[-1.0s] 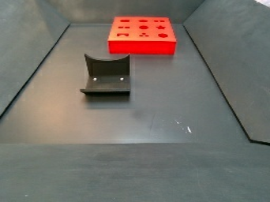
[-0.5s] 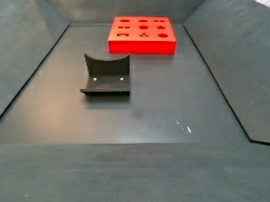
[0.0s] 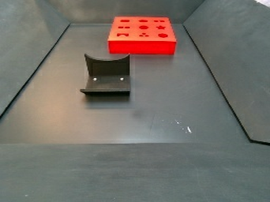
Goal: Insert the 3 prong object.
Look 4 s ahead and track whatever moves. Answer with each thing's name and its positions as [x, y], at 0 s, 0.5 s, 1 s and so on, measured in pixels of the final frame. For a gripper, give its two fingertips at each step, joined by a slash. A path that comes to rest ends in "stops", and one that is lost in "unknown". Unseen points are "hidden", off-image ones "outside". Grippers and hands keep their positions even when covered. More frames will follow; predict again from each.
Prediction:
brown three-prong peg: hidden [142, 2] [142, 6] [141, 9] [141, 12] [142, 19] [143, 24] [143, 29] [144, 33]
robot gripper: outside outside [133, 1]/[149, 1] [133, 5]/[149, 4] [133, 9]/[149, 9] [134, 16]/[150, 15] [135, 22]/[150, 21] [136, 28]/[151, 27] [137, 32]/[151, 32]

